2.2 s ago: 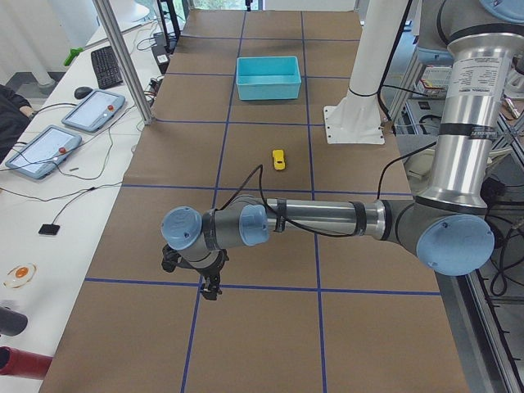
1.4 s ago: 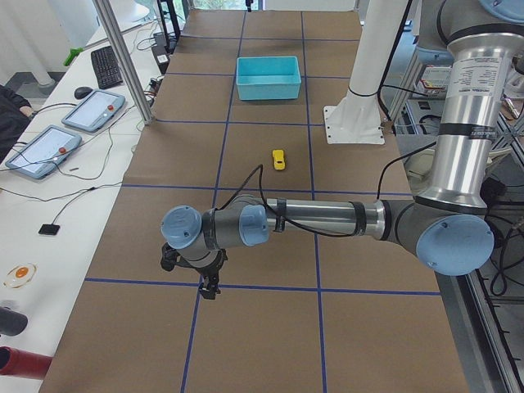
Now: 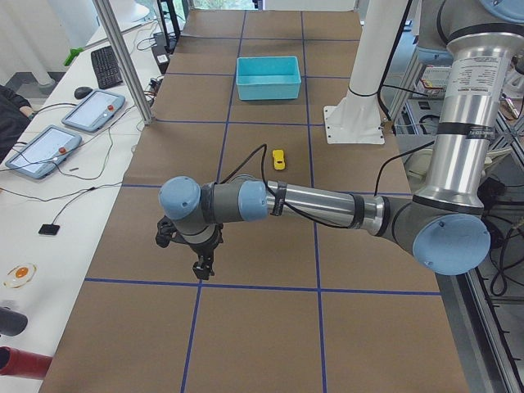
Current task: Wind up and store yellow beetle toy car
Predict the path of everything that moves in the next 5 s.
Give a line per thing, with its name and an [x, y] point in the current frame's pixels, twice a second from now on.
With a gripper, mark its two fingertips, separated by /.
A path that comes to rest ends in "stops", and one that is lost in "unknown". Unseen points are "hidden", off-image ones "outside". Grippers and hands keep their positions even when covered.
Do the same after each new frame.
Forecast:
robot's left gripper: [211, 270]/[220, 241] [213, 236]/[223, 209] [224, 183]/[240, 165] [242, 141]/[263, 132] [267, 127]/[288, 124] [274, 133]/[294, 133] [272, 144]/[291, 144] [269, 149]/[289, 148] [266, 154]/[285, 153] stops

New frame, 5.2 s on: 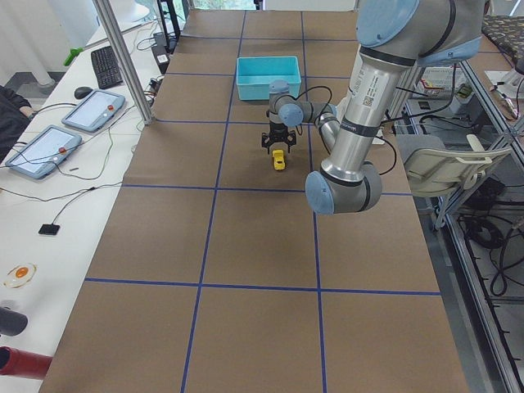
yellow beetle toy car: [278, 160] [278, 160] [278, 160] [278, 160] [278, 160] [278, 156] [278, 152] [279, 149] [280, 146] [280, 148] [280, 151]
robot's left gripper: [270, 154]/[288, 153] [270, 156]/[288, 155] [270, 156]/[288, 154] [270, 155]/[288, 153] [270, 155]/[288, 154] [274, 154]/[284, 153] [273, 149]/[284, 148] [274, 143]/[284, 142] [275, 140]/[285, 139] [275, 138]/[285, 138] [275, 143]/[286, 143]

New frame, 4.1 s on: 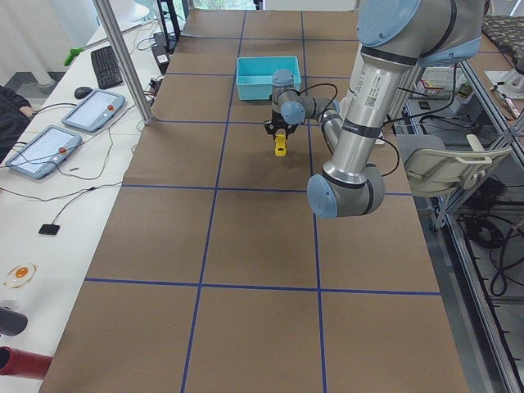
yellow beetle toy car: [280, 145] [280, 149] [280, 152] [280, 155] [280, 156] [281, 158] [282, 160] [283, 163] [285, 166] stops
robot's left gripper: [275, 139]/[285, 138] [275, 139]/[285, 139] [276, 144]/[286, 144] [275, 149]/[285, 149] [275, 149]/[285, 149] [276, 151]/[286, 151] [277, 153]/[287, 153] [278, 156]/[289, 156] [280, 158]/[290, 158] [280, 161]/[291, 161] [281, 163]/[292, 163]

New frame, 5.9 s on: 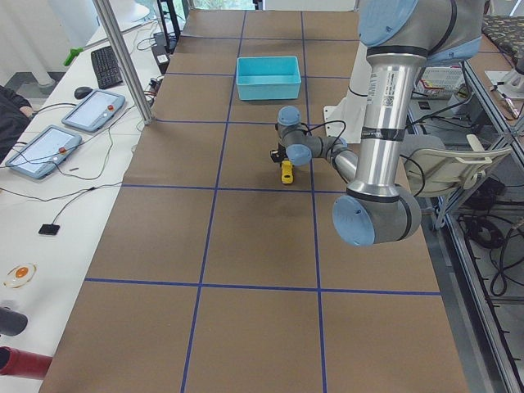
robot's left gripper: [281, 166]/[292, 165] [282, 169]/[293, 168] [283, 171]/[294, 170] [283, 173]/[294, 172] [282, 173]/[295, 172] [278, 171]/[298, 170] [278, 171]/[298, 170] [276, 174]/[297, 172] [273, 178]/[294, 175] [262, 184]/[284, 179] [246, 191]/[266, 180]

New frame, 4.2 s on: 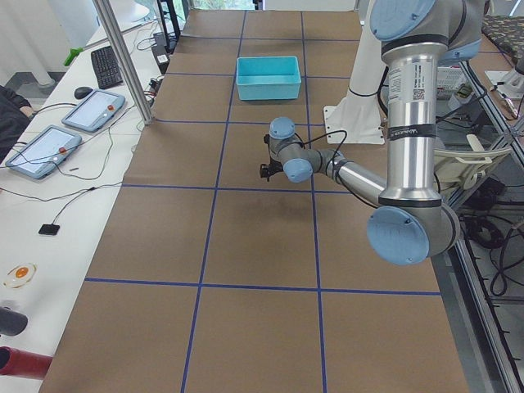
robot's left gripper: [269, 180]/[290, 176] [255, 187]/[276, 180] [235, 198]/[253, 184] [225, 220]/[238, 200] [227, 271]/[232, 243] [229, 289]/[230, 259] [228, 287]/[226, 257] [232, 278]/[228, 249] [234, 281]/[230, 252] stops
robot's right gripper: [257, 9]/[260, 2] [256, 9]/[259, 2] [251, 11]/[252, 4] [242, 22]/[239, 15] [243, 39]/[236, 31] [251, 51]/[241, 44] [263, 62]/[250, 57] [283, 81]/[269, 77] [299, 106]/[281, 102] [299, 127]/[280, 124] [297, 134]/[278, 131]

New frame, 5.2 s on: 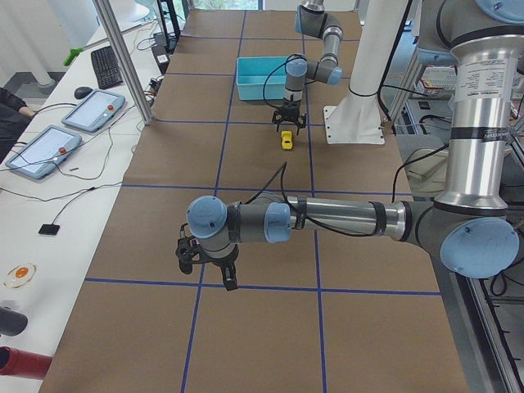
yellow beetle toy car: [287, 140] [287, 140] [287, 132] [287, 124] [284, 99] [281, 74] [278, 65] [275, 71] [273, 77] stops
robot's right gripper: [296, 135]/[278, 132] [297, 138]/[280, 135] [293, 139]/[284, 138] [292, 121]/[283, 120] [285, 78]/[276, 76] [284, 61]/[275, 60] [282, 62]/[274, 62] [278, 72]/[270, 72] [277, 76]/[269, 75] [277, 77]/[269, 76] [280, 70]/[264, 69]

